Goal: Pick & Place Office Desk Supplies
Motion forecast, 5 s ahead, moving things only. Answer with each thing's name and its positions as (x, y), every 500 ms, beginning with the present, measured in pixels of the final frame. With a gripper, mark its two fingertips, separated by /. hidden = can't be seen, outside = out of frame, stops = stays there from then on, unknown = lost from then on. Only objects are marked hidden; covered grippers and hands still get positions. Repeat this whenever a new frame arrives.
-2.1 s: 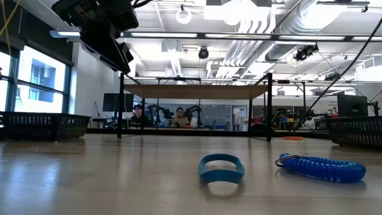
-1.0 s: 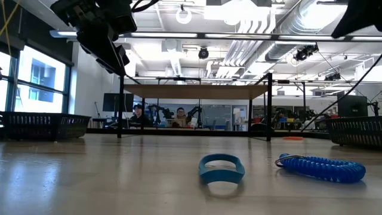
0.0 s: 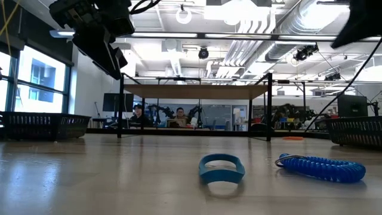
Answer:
robot's left gripper: (118, 78)/(112, 72) (118, 78)/(112, 71) (117, 78)/(112, 72) (115, 79)/(109, 73) (124, 80)/(119, 75) (135, 80)/(132, 76) stops
robot's right gripper: (331, 46)/(331, 46) (312, 31)/(312, 31) (276, 42)/(276, 42) (287, 45)/(287, 45) (293, 55)/(293, 55) (297, 79)/(297, 79) (289, 88)/(298, 88) (296, 85)/(300, 86) (295, 81)/(297, 82) (290, 76)/(290, 80) (317, 78)/(315, 81)

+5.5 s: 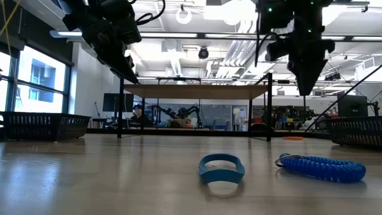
robot's right gripper: (308, 96)/(305, 96) (301, 114)/(301, 109) (309, 127)/(313, 122) (306, 115)/(311, 111) (301, 124)/(309, 122) (297, 124)/(307, 124) (298, 123)/(309, 124) (299, 127)/(310, 128) (296, 133)/(307, 134) (300, 137)/(311, 138) (301, 139)/(310, 140)

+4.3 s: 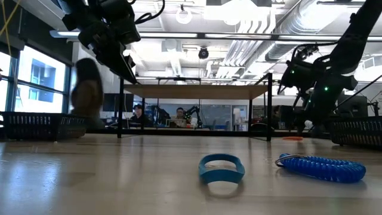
orange wristband: (293, 138) (293, 138) (295, 138) (297, 137) (295, 133) (289, 107) (299, 70) (321, 33) (349, 41) hidden hidden
robot's left gripper: (134, 82)/(131, 79) (134, 81)/(131, 78) (135, 81)/(131, 78) (135, 81)/(132, 78) (135, 81)/(131, 78) (135, 80)/(132, 76) (138, 73)/(136, 66) (142, 67)/(139, 60) (145, 61)/(141, 53) (154, 65)/(150, 56) (161, 53)/(157, 42)
robot's right gripper: (299, 134)/(311, 135) (299, 138)/(310, 140) (304, 140)/(307, 140) (305, 141)/(305, 141) (294, 132)/(294, 133) (295, 101)/(295, 101) (282, 50)/(282, 51) (317, 36)/(317, 36) (367, 56)/(367, 56) outside outside

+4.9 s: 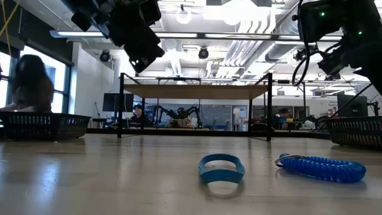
blue coil keychain: (322, 168) (322, 168) (322, 168) (322, 168) (322, 168) (322, 168) (322, 168) (322, 168) (322, 168) (313, 168) (303, 160)
robot's left gripper: (162, 54)/(157, 43) (156, 49)/(151, 36) (144, 40)/(137, 25) (110, 17)/outside (111, 11)/outside (109, 18)/outside (112, 30)/(100, 14) (128, 24)/(119, 8) (128, 23)/(118, 8) (134, 25)/(126, 11) (132, 24)/(124, 10)
robot's right gripper: outside (368, 90)/(372, 87) (283, 24)/(286, 34) (337, 7)/(313, 31) (290, 128)/(277, 127) (290, 126)/(278, 130) (302, 144)/(281, 148) (307, 144)/(287, 147) (302, 137)/(285, 143) (303, 192)/(287, 181) (297, 188)/(296, 187)

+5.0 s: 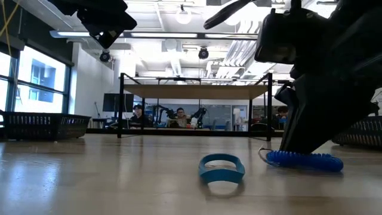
blue coil keychain: (303, 160) (266, 136) (224, 71) (191, 17) (189, 21) (188, 25) (188, 24) (188, 23) (187, 78) (186, 134) (186, 145)
robot's left gripper: (132, 24)/(124, 10) (140, 15)/outside (166, 41)/(160, 29) (186, 32)/(184, 19) (184, 32)/(182, 17) (192, 31)/(192, 15) (190, 41)/(191, 27) (189, 40)/(190, 35) (187, 36)/(187, 36) (171, 82)/(169, 77) (180, 127)/(181, 128)
robot's right gripper: (297, 188)/(296, 187) (259, 128)/(259, 127) (214, 44)/(214, 43) (194, 4)/(194, 4) (192, 9)/(192, 9) (188, 12)/(188, 12) (190, 10)/(190, 10) (183, 10)/(184, 10) (183, 11)/(187, 12) outside outside

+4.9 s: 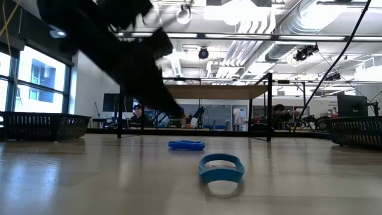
blue coil keychain: (186, 145) (187, 143) (188, 142) (163, 125) (100, 92) (63, 88) hidden hidden hidden hidden hidden
robot's left gripper: (179, 113)/(181, 112) (185, 140)/(186, 144) (168, 176)/(168, 181) (166, 160)/(166, 160) (110, 77)/(110, 77) (61, 86)/(61, 86) (53, 94)/(55, 95) (47, 94)/(50, 97) (60, 92)/(63, 92) (89, 70)/(89, 63) (99, 72)/(99, 66)
robot's right gripper: outside outside/(203, 1) outside/(202, 1) outside/(203, 2) (201, 1)/(207, 13) (201, 1)/(207, 13) (204, 6)/(210, 18) (207, 7)/(212, 19) outside outside outside

